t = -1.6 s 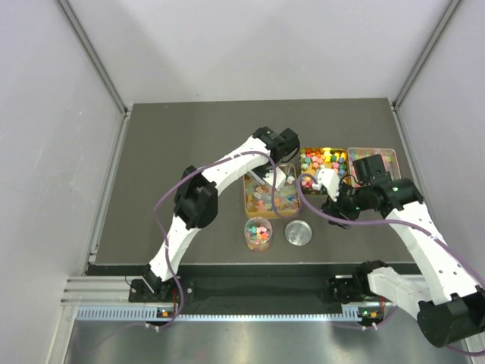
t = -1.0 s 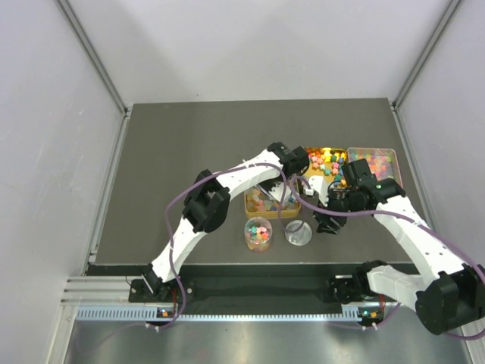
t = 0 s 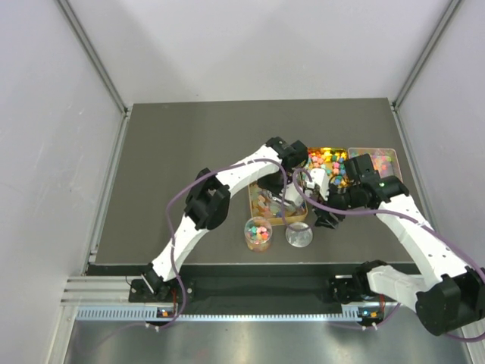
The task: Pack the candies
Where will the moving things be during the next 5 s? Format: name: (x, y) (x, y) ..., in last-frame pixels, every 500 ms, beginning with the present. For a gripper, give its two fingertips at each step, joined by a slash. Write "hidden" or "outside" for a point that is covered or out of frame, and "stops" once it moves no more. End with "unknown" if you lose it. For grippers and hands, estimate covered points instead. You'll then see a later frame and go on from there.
metal scoop: (279, 198) (280, 181) (266, 178) (240, 202) (250, 215) (263, 207) (278, 179) (286, 143) (288, 140) (290, 141) (292, 145)
robot's left gripper: (261, 187)/(261, 188) (265, 184)/(264, 185) (243, 159)/(243, 161) (211, 182)/(210, 184) (217, 190)/(216, 191) (219, 185)/(218, 186) (245, 145)/(244, 147) (259, 137)/(259, 139) (262, 136)/(262, 138) (264, 142)/(264, 144) (268, 144)/(268, 145)
robot's right gripper: (314, 224)/(318, 208) (315, 215)/(319, 200) (325, 192)/(333, 177) (329, 187)/(338, 172) (333, 191)/(344, 175) (336, 196)/(348, 180) (335, 193)/(347, 180) (328, 155)/(341, 145) (308, 136)/(318, 130) (306, 137)/(314, 129) (303, 148)/(312, 140)

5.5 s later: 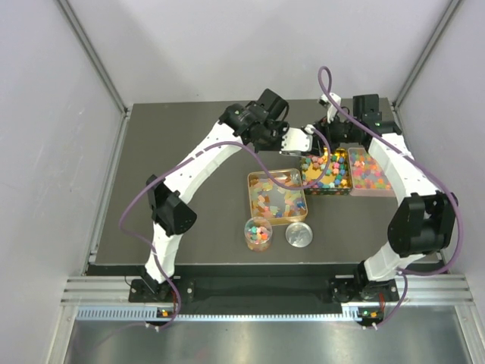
metal scoop: (293, 148) (292, 146) (292, 154) (275, 171) (265, 183) (266, 188) (269, 189) (282, 177) (287, 154) (293, 144) (301, 146)
robot's left gripper: (270, 144)/(270, 145) (273, 142)/(273, 143) (275, 141)/(275, 143) (252, 156)/(251, 157) (243, 154)/(242, 155) (252, 162)/(251, 163) (261, 160)/(260, 161) (266, 160)/(265, 161) (256, 128)/(256, 129) (272, 137)/(272, 138) (283, 139)/(283, 141)
robot's right gripper: (301, 151)/(311, 144) (297, 151)/(307, 142) (337, 139)/(353, 128) (339, 177)/(353, 165) (339, 179)/(353, 167) (340, 178)/(356, 166) (341, 181)/(356, 168) (340, 184)/(356, 171) (330, 184)/(343, 175) (322, 144)/(333, 137) (319, 142)/(330, 136)

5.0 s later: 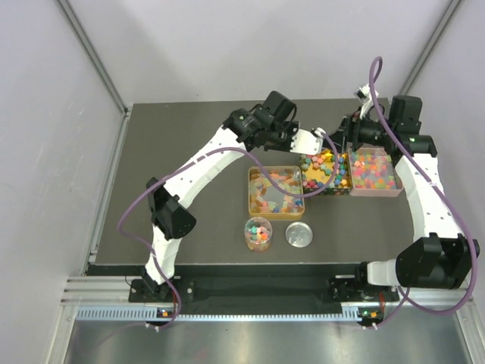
metal scoop: (301, 146) (305, 146) (307, 145) (306, 153) (302, 171) (303, 159) (282, 162) (271, 174) (273, 188) (286, 196) (292, 196)
robot's left gripper: (283, 139)/(282, 141) (288, 140)/(287, 142) (293, 140)/(293, 141) (298, 140)/(297, 142) (293, 154)/(292, 155) (295, 133)/(294, 134) (267, 150)/(267, 151) (248, 163)/(247, 164) (253, 172)/(252, 173) (265, 180)/(264, 181) (277, 189)/(277, 190)
robot's right gripper: (319, 143)/(329, 136) (322, 150)/(335, 144) (321, 149)/(334, 144) (343, 145)/(361, 135) (361, 159)/(382, 152) (359, 167)/(378, 160) (334, 181)/(345, 169) (323, 192)/(332, 176) (330, 191)/(341, 174) (332, 194)/(345, 178) (340, 190)/(355, 177)

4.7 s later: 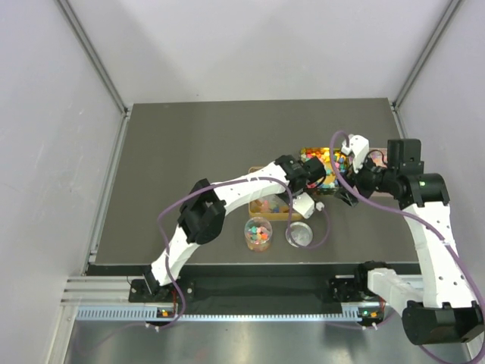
metal scoop: (293, 199) (291, 194) (285, 175) (263, 182) (237, 209) (251, 225) (263, 205) (273, 190) (291, 167) (307, 149) (311, 156)
robot's left gripper: (273, 183)/(272, 184) (279, 187)/(278, 188) (273, 166)/(273, 167) (247, 162)/(247, 164) (216, 195)/(215, 196) (223, 196)/(222, 197) (228, 165)/(227, 166) (255, 161)/(254, 162) (254, 166)/(253, 166) (289, 117)/(288, 118) (294, 143)/(294, 145)
robot's right gripper: (335, 193)/(348, 178) (344, 188)/(360, 176) (350, 182)/(367, 175) (351, 176)/(367, 169) (344, 174)/(359, 166) (344, 180)/(358, 170) (343, 187)/(357, 176) (345, 187)/(360, 176) (343, 195)/(358, 183) (337, 196)/(351, 184) (334, 165)/(346, 153)

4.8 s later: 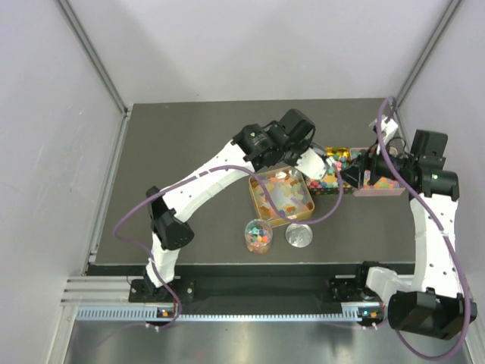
metal scoop: (309, 156) (317, 157) (319, 158) (316, 161) (297, 177) (274, 193) stops
robot's left gripper: (285, 139)/(285, 140) (304, 147)/(304, 149) (305, 155)/(305, 156) (306, 153)/(306, 155) (314, 145)/(314, 145) (274, 136)/(281, 156) (258, 149)/(263, 154) (242, 143)/(248, 148) (235, 139)/(241, 144) stops
robot's right gripper: (336, 173)/(349, 163) (331, 162)/(340, 150) (333, 149)/(343, 134) (335, 161)/(350, 151) (335, 165)/(351, 156) (328, 180)/(342, 169) (308, 182)/(317, 179) (282, 173)/(291, 169) (281, 175)/(289, 171) (277, 182)/(282, 179) (275, 182)/(275, 182)

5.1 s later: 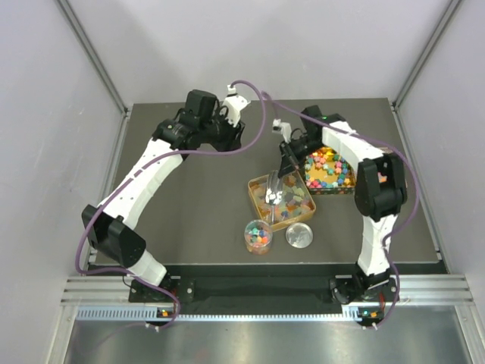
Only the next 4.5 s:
metal scoop: (274, 191) (309, 148) (314, 143) (320, 141) (321, 141) (322, 142) (321, 144) (321, 145) (312, 152) (294, 160)
robot's left gripper: (233, 139)/(240, 146) (266, 158)/(269, 171) (271, 130)/(279, 145) (279, 128)/(286, 145) (290, 152)/(292, 165) (296, 152)/(298, 164) (301, 147)/(303, 157) (301, 148)/(303, 155) (299, 154)/(299, 156) (262, 160)/(262, 163)
robot's right gripper: (279, 177)/(279, 177) (322, 145)/(322, 145) (327, 144)/(327, 144) (339, 144)/(339, 144) (338, 142)/(339, 143) (338, 145)/(338, 145) (337, 148)/(337, 148) (337, 148)/(337, 148) (339, 141)/(340, 156) (357, 132)/(361, 144)

